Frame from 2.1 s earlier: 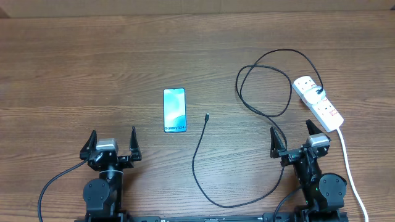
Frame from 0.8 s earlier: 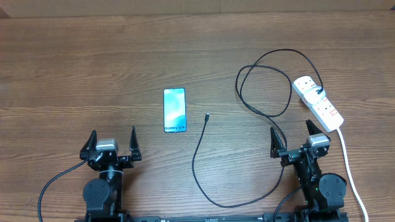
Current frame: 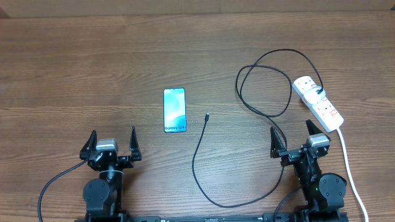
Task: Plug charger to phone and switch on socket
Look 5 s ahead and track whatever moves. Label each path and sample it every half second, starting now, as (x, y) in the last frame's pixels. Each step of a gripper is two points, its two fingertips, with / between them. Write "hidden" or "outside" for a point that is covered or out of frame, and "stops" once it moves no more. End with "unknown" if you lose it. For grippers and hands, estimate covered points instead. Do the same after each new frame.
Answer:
robot's left gripper: (97, 132)/(131, 129) (97, 132)/(131, 129) (97, 132)/(131, 129) (97, 132)/(131, 129) (97, 132)/(131, 129) (97, 132)/(131, 129) (97, 132)/(131, 129) (97, 132)/(131, 129) (97, 132)/(131, 129) (113, 120)/(141, 129) (65, 111)/(101, 113)

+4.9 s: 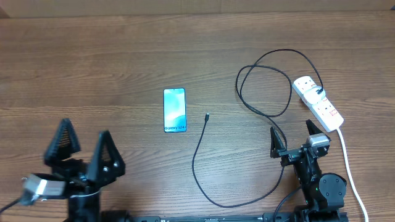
robot's left gripper: (66, 116)/(100, 125) (112, 86)/(146, 84) (142, 110)/(179, 107) (147, 105)/(181, 99) (149, 104)/(180, 98) (162, 106)/(191, 103) (157, 107)/(185, 103) (159, 112)/(186, 108) stops

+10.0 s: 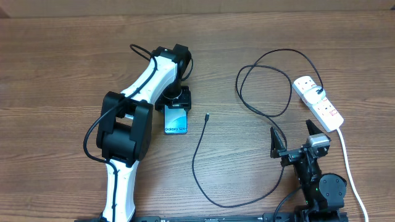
blue-screen smartphone: (175, 111) (180, 110) (186, 111) (193, 107) (198, 97) (203, 89) (205, 82) (206, 79) stops
robot's left gripper: (166, 113)/(184, 112) (169, 108)/(189, 106) (178, 116)/(197, 111) (186, 114)/(203, 101) (192, 105)/(204, 87) (199, 98)/(206, 78) (203, 91)/(207, 69) (204, 88)/(207, 66) stops
robot's right gripper: (274, 128)/(306, 121) (274, 128)/(306, 121) (274, 128)/(306, 121) (274, 128)/(306, 121) (274, 128)/(306, 121) (274, 128)/(306, 121) (272, 128)/(305, 119) (259, 145)/(283, 122) (276, 126)/(306, 125) (273, 135)/(300, 140) (276, 120)/(301, 132)

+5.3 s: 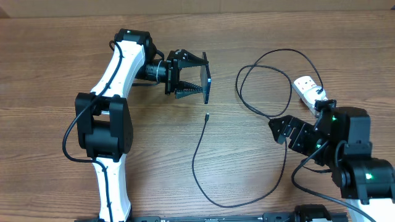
robot's right gripper: (271, 124)/(298, 134) (266, 126)/(292, 138) (257, 125)/(283, 133) (227, 127)/(258, 123) (201, 105)/(233, 104) (195, 89)/(225, 87) (196, 85)/(221, 84) (196, 88)/(216, 87) (196, 88)/(213, 87) (199, 87)/(213, 86) (202, 86)/(212, 86)

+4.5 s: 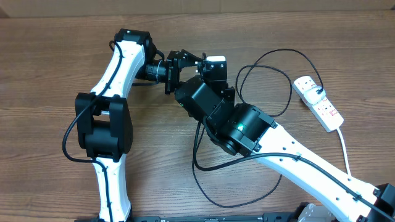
blue-screen smartphone: (206, 78) (206, 78) (206, 78) (206, 78) (206, 78) (205, 77) (205, 80) (210, 84) (215, 86) (212, 87) (209, 87)
robot's right gripper: (199, 87)/(213, 86) (202, 86)/(212, 86) (203, 86)/(211, 86) (204, 86)/(211, 86) (207, 85)/(211, 85) (209, 84)/(210, 84) (209, 85)/(209, 85) (216, 79)/(216, 79) (217, 89)/(217, 89) (214, 89)/(214, 89) (211, 87)/(211, 87)

